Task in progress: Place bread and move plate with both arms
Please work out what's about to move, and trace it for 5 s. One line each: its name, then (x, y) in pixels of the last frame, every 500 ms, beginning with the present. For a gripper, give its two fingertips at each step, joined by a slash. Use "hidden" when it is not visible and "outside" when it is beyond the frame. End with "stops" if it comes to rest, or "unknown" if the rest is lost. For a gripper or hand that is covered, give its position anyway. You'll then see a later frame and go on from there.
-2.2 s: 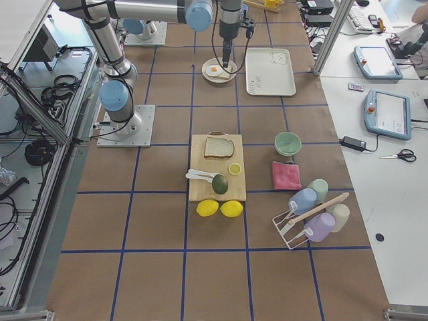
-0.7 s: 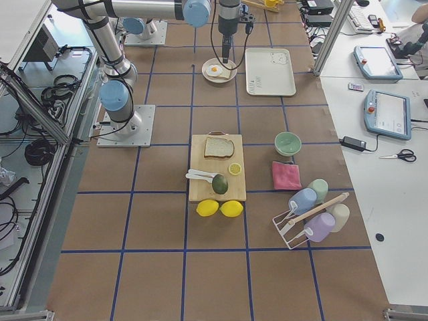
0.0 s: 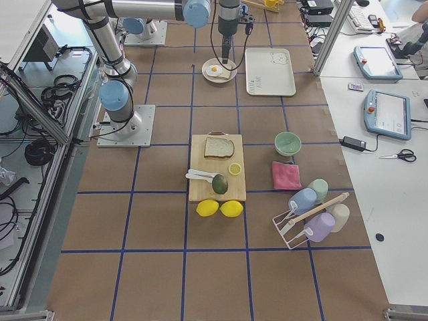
robot's right gripper: (227, 50)/(225, 64) (227, 52)/(224, 66) (227, 55)/(225, 68) (230, 72)/(227, 84) (239, 92)/(234, 105) (241, 116)/(236, 128) (237, 131)/(232, 141) (232, 138)/(228, 146) (231, 140)/(227, 148) (229, 142)/(226, 147) (228, 144)/(227, 145)

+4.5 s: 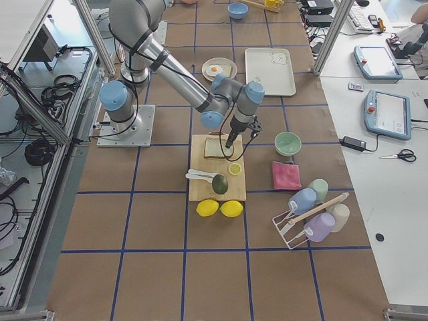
white bread slice: (219, 148) (219, 149) (220, 143) (224, 127) (228, 111) (227, 88) (223, 71) (220, 63) (216, 59) (215, 63) (218, 67)
robot's right gripper: (229, 142)/(226, 147) (228, 144)/(227, 145) (227, 139)/(226, 140) (231, 125)/(230, 126) (237, 105)/(237, 106) (235, 77)/(235, 77) (234, 58)/(233, 59) (229, 51)/(228, 51) (223, 52)/(222, 52) (223, 56)/(222, 57) (230, 60)/(229, 61)

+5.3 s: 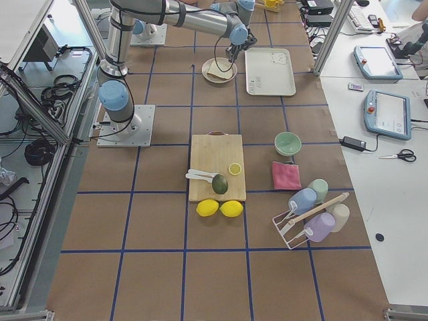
white bread slice: (220, 70) (220, 70) (220, 70) (220, 70) (220, 70) (220, 70) (220, 70) (220, 70) (221, 69) (235, 63) (249, 58)
round cream plate: (219, 70) (219, 70) (219, 70) (219, 70) (219, 70) (219, 70) (219, 70) (219, 70) (221, 70) (234, 64) (248, 59)
bread slice with fried egg: (219, 71) (219, 71) (219, 71) (219, 71) (219, 71) (219, 71) (219, 71) (219, 71) (220, 70) (234, 65) (248, 60)
robot's left gripper: outside outside outside outside (227, 13)/(231, 21) (219, 39)/(223, 47) (214, 51)/(218, 58) (213, 55)/(217, 61) (214, 59)/(215, 61) (218, 57)/(218, 57) (233, 47)/(233, 48)
robot's right gripper: (234, 59)/(230, 62) (241, 51)/(233, 60) (238, 49)/(236, 60) (235, 56)/(239, 69) (234, 54)/(239, 68) (234, 54)/(239, 68) (235, 54)/(239, 67) (235, 54)/(239, 67) (235, 54)/(239, 67) (234, 52)/(238, 65) (234, 51)/(238, 64)

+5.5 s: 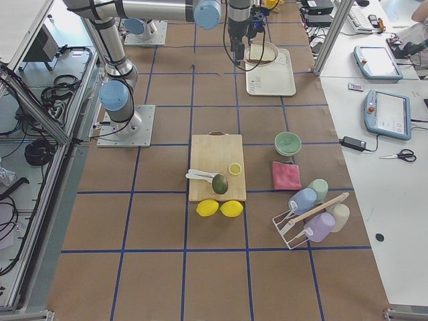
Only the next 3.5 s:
white bread slice: (262, 53) (266, 60) (269, 67) stops
round cream plate: (261, 54) (264, 61) (267, 68) stops
bread slice with fried egg: (261, 55) (264, 62) (267, 69) stops
robot's left gripper: (250, 46)/(250, 46) (257, 53)/(258, 53) (257, 58)/(258, 58) (258, 52)/(261, 53) (248, 31)/(257, 33) (232, 7)/(241, 11) outside outside

